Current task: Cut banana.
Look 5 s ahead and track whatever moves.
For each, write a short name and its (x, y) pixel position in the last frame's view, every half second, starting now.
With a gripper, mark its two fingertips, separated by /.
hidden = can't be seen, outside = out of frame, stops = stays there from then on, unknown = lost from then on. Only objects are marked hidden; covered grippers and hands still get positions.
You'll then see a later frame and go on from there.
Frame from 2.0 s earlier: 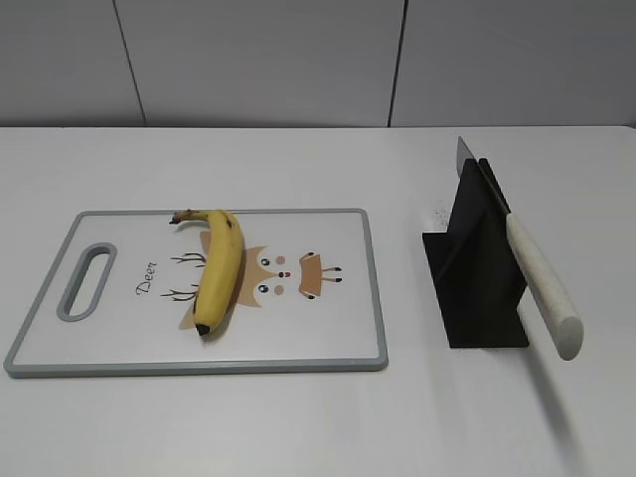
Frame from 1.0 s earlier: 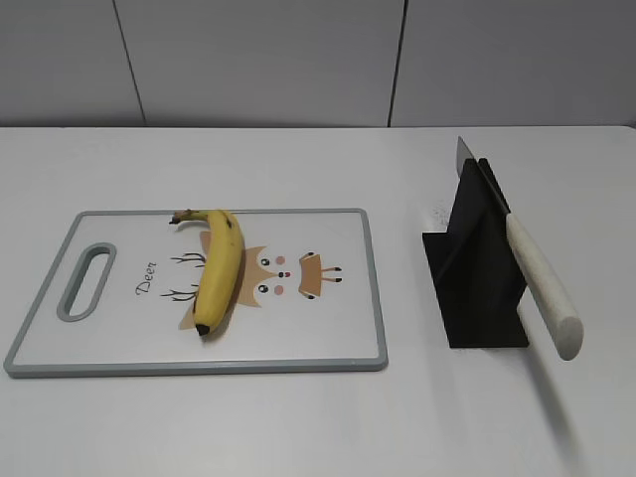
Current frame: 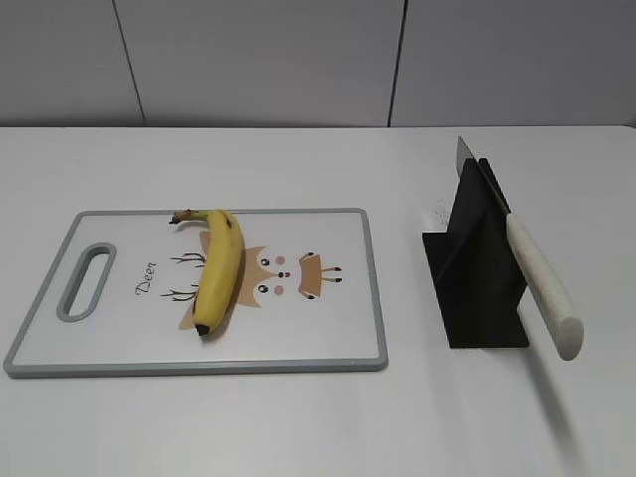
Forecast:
white-handled knife: (520, 244) (520, 244) (520, 244) (520, 244) (520, 244) (520, 244) (520, 244) (520, 244) (522, 243) (530, 237) (544, 215)
robot's right gripper: outside outside outside (609, 201)/outside (547, 253)/(605, 241) (525, 283)/(585, 276) (523, 306)/(578, 296) (525, 318)/(566, 311) (530, 319)/(552, 316) (533, 311)/(556, 308) (552, 276)/(576, 274)

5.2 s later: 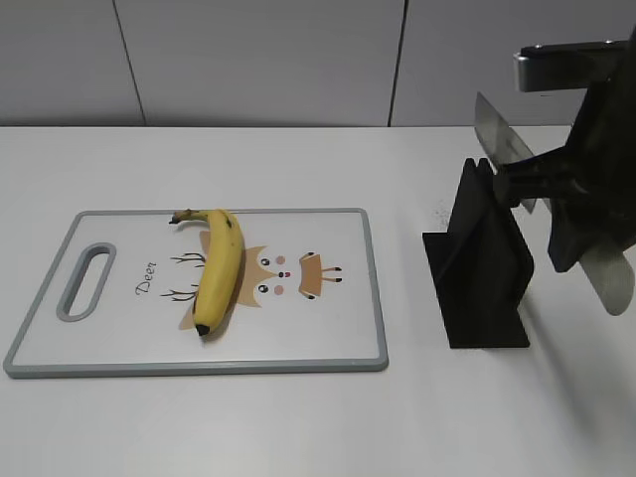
white-handled knife: (553, 202) (559, 179) (537, 72) (487, 75) (437, 79) (347, 106) (257, 134) (218, 152) (215, 163) (199, 162) (202, 162)
robot's left gripper: outside outside outside outside outside outside outside (2, 112)/(3, 176) (61, 153)/(56, 210) (65, 156)/(62, 201) (56, 171)/(54, 191)
robot's right gripper: (560, 264)/(585, 263) (578, 243)/(603, 240) (563, 132)/(586, 126) (525, 105)/(541, 94) (512, 121)/(522, 106) (465, 151)/(467, 135) (372, 154)/(372, 139) (326, 174)/(325, 159) (324, 174)/(321, 158) (303, 180)/(301, 165) (305, 180)/(304, 165)

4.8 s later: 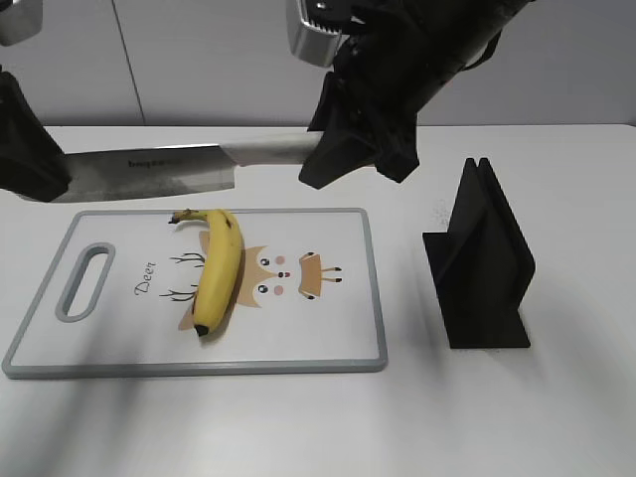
white-handled knife: (201, 164) (203, 160) (231, 192) (236, 224) (242, 256) (247, 268) (250, 278) (249, 281) (248, 286) (247, 296) (246, 307)
robot's left gripper: (65, 160)/(62, 197) (50, 184)/(50, 186) (91, 200)/(91, 200) (104, 264)/(104, 264) (118, 279)/(118, 279) (130, 280)/(130, 280) (131, 286)/(131, 286) (133, 296)/(133, 296) (134, 303)/(134, 303) (135, 321)/(135, 322) (142, 318)/(142, 319)
robot's right gripper: (305, 181)/(303, 166) (305, 178)/(304, 163) (341, 219)/(338, 205) (341, 268)/(339, 254) (346, 281)/(344, 267) (346, 281)/(345, 267) (348, 299)/(347, 285) (346, 302)/(344, 288) (344, 308)/(343, 295) (339, 306)/(337, 292) (348, 332)/(347, 319)

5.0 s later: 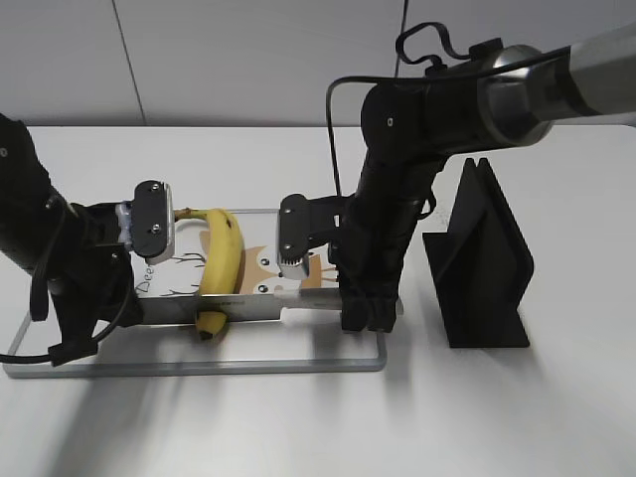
white-handled knife: (246, 307) (246, 304) (246, 304) (248, 282) (248, 269) (246, 248) (238, 205) (250, 201) (262, 197) (277, 174) (335, 106)
small banana end piece: (210, 324) (210, 324) (210, 324) (207, 305) (223, 350) (222, 351) (208, 349) (211, 349) (215, 350) stops
robot's left gripper: (142, 318)/(142, 319) (143, 324)/(143, 325) (144, 323)/(144, 323) (139, 301)/(139, 301) (134, 286)/(134, 286) (129, 266)/(129, 267) (114, 224)/(114, 224) (119, 180)/(111, 237) (111, 136)/(109, 211) (21, 106)/(49, 174) outside/(10, 157)
robot's right gripper: (348, 332)/(347, 319) (346, 325)/(345, 311) (346, 327)/(344, 313) (346, 301)/(344, 287) (347, 290)/(345, 276) (347, 270)/(345, 255) (344, 226)/(342, 211) (346, 228)/(343, 213) (344, 219)/(343, 205) (356, 215)/(359, 202) (374, 151)/(384, 141)

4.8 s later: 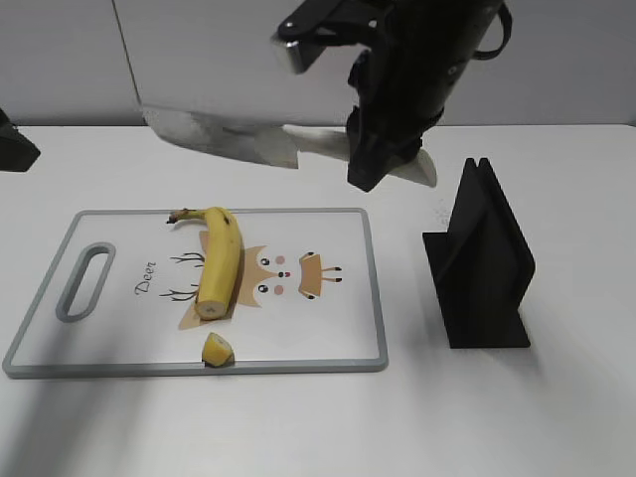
white-handled knife: (288, 145) (405, 48) (496, 71) (544, 111) (542, 150) (546, 187) (548, 211) (535, 229) (523, 246) stops
robot's left gripper: outside/(35, 165) outside outside outside outside stops
robot's right gripper: (358, 184)/(365, 172) (438, 100)/(453, 94) (551, 93)/(570, 91) (559, 170)/(580, 170) (547, 196)/(567, 198) (554, 237)/(575, 239) (557, 257)/(578, 259) (536, 280)/(558, 282) (523, 309)/(550, 312) (502, 281)/(571, 286) (600, 214)/outside

